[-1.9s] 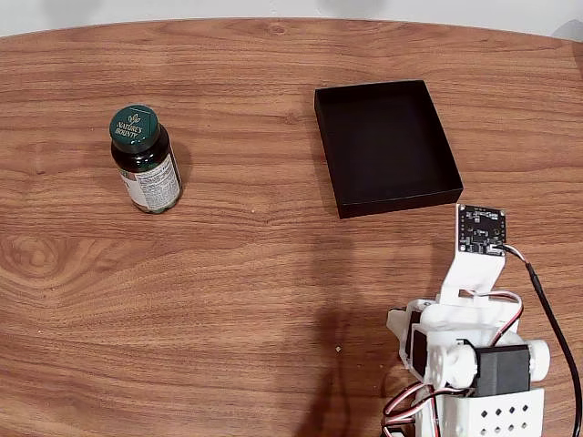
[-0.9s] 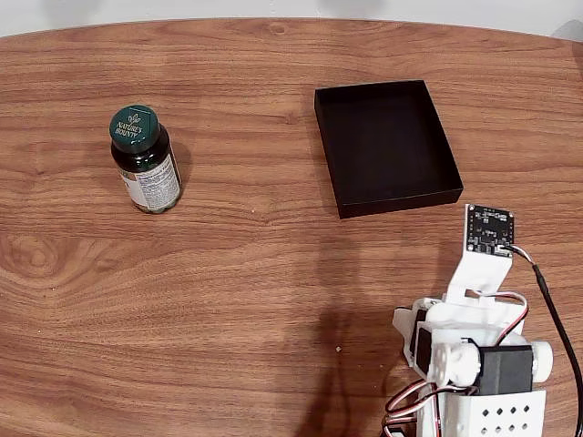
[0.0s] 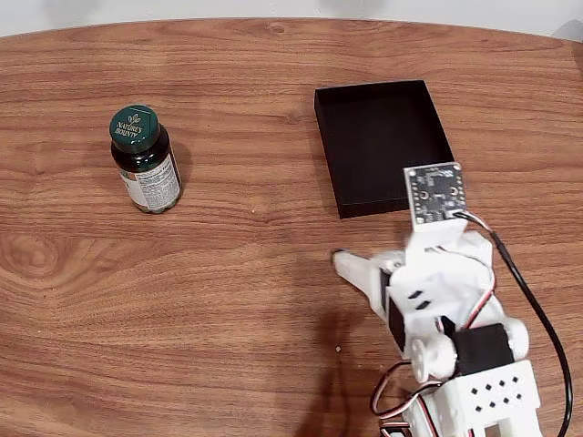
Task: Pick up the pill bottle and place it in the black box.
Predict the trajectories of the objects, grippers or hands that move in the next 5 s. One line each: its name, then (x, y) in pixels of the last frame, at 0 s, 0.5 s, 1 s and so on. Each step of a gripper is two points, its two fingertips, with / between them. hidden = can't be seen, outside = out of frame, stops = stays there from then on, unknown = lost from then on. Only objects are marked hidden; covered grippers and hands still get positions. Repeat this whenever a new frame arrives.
pill bottle with green cap: (147, 161) (147, 161) (147, 161) (147, 161) (147, 161) (147, 161) (149, 159) (158, 148) (168, 138) (248, 72) (377, 36)
gripper: (471, 27)/(395, 33) (415, 36)/(313, 61) (345, 71)/(230, 117) (290, 35)/(169, 83) (237, 38)/(133, 84) (217, 36)/(123, 76) (191, 57)/(108, 95) (189, 65)/(133, 90) (216, 51)/(158, 74) (372, 12)/(297, 16) (499, 7)/outside

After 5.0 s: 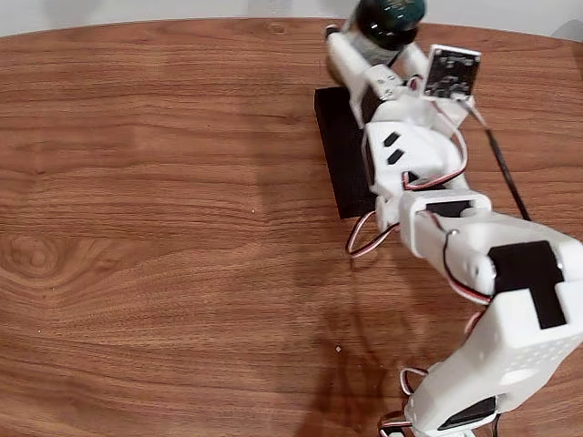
pill bottle with green cap: (377, 36) (412, 53) (413, 81) (404, 104) (395, 111) stops
gripper: (499, 7)/outside (510, 9)/outside (506, 36)/(449, 21) (496, 54)/(442, 44) (482, 54)/(427, 48) (480, 55)/(407, 47) (484, 36)/(378, 28) outside outside (513, 43)/(482, 42) (491, 82)/(491, 82)

